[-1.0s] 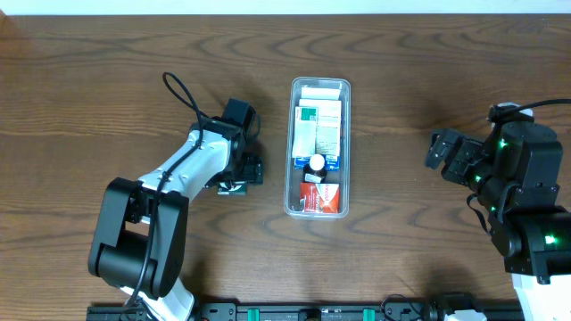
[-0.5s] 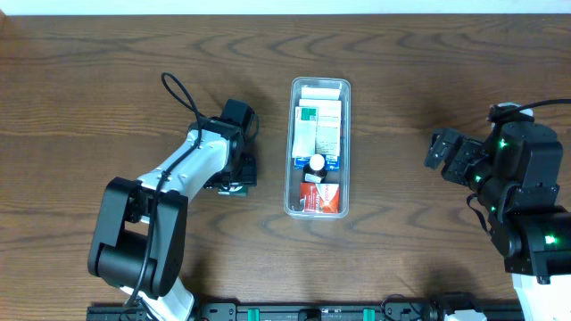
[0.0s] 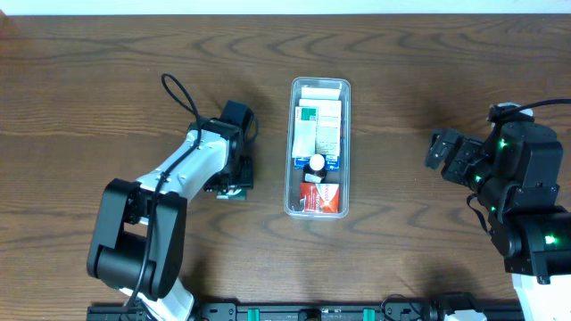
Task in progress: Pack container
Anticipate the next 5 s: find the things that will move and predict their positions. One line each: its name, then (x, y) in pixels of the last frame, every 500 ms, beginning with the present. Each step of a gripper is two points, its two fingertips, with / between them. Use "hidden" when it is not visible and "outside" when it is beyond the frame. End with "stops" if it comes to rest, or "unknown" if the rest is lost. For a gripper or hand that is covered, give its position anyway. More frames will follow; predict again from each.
dark green box with white circle: (231, 185) hidden hidden hidden (328, 196) stops
robot's left gripper: (221, 185)/(244, 184) (230, 160)/(257, 161) (302, 179)/(329, 182) (311, 193)/(336, 193) (303, 186)/(349, 186) (193, 144)/(247, 135) (111, 160)/(168, 138) stops
robot's right gripper: (435, 131)/(483, 148) (435, 131)/(483, 148) (435, 131)/(483, 148) (435, 131)/(483, 148) (435, 131)/(483, 148) (435, 131)/(483, 148) (435, 131)/(483, 148) (435, 131)/(483, 148) (446, 149)/(495, 166) (424, 197)/(470, 205) (413, 206)/(456, 212)

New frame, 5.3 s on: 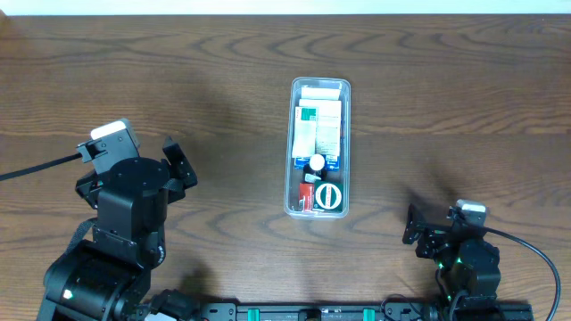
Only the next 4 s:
robot's left gripper: (111, 161)/(169, 140) (111, 161)/(169, 140) (73, 198)/(125, 166) (103, 225)/(143, 197) (117, 223)/(155, 197) (129, 225)/(165, 200) stops

